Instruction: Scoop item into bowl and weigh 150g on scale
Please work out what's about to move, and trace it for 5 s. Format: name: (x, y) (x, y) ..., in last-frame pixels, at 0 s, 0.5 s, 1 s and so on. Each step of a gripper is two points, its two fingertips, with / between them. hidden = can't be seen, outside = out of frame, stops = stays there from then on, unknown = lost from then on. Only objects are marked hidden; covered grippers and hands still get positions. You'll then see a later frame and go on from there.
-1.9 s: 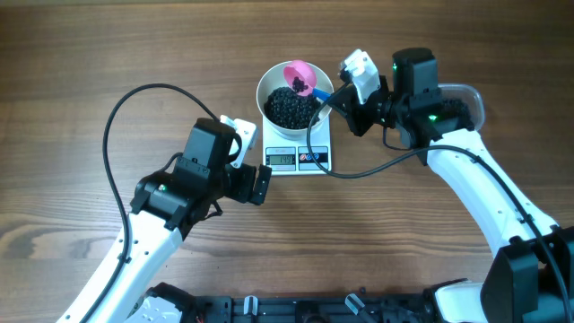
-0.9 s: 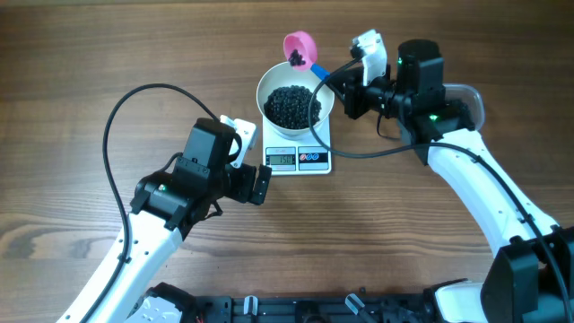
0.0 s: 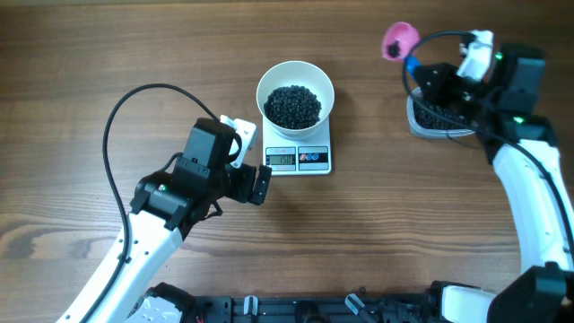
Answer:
pink scoop with blue handle: (403, 46) (447, 74) (462, 91) (461, 98) (457, 103) (454, 105) (448, 106) (439, 111) (438, 115) (442, 118) (443, 118)
robot's right gripper: (419, 72)/(421, 73) (467, 98)/(469, 100) (480, 115)/(482, 116) (467, 118)/(470, 117) (463, 121)/(466, 120) (465, 117)/(468, 116) (459, 121)/(462, 120) (443, 125)/(446, 125) (434, 125)/(460, 129) (432, 126)/(477, 134) (449, 133)/(500, 142)

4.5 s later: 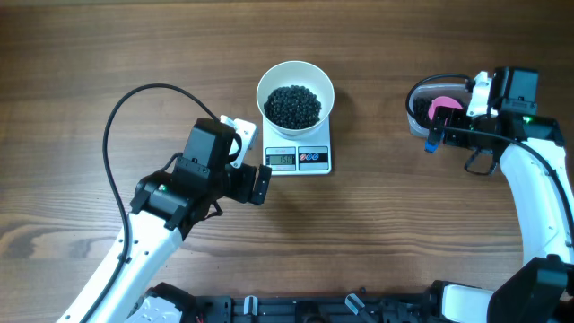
robot's right gripper: (432, 125)/(477, 134) (448, 131)/(500, 140) (447, 184)/(501, 195) (446, 185)/(500, 196) (442, 166)/(498, 173) (439, 151)/(498, 150) (429, 151)/(485, 149) (423, 159)/(476, 156) (419, 160)/(471, 158) (414, 166)/(466, 161) (414, 166)/(466, 161)

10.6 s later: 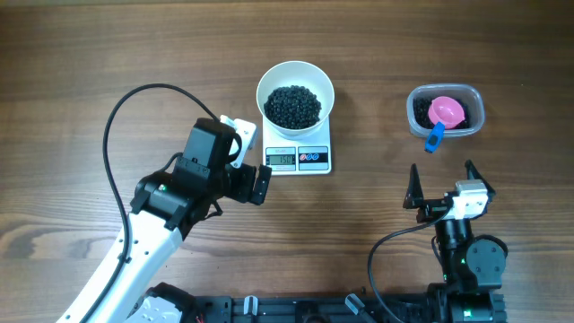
robot's left gripper: (227, 159)/(269, 175) (221, 149)/(266, 166) (171, 148)/(222, 149) (156, 162)/(205, 159) (138, 176)/(186, 169) (146, 167)/(193, 164) (148, 168)/(195, 167) (152, 165)/(200, 167) (153, 162)/(202, 166) (160, 168)/(208, 173) (148, 170)/(197, 171)

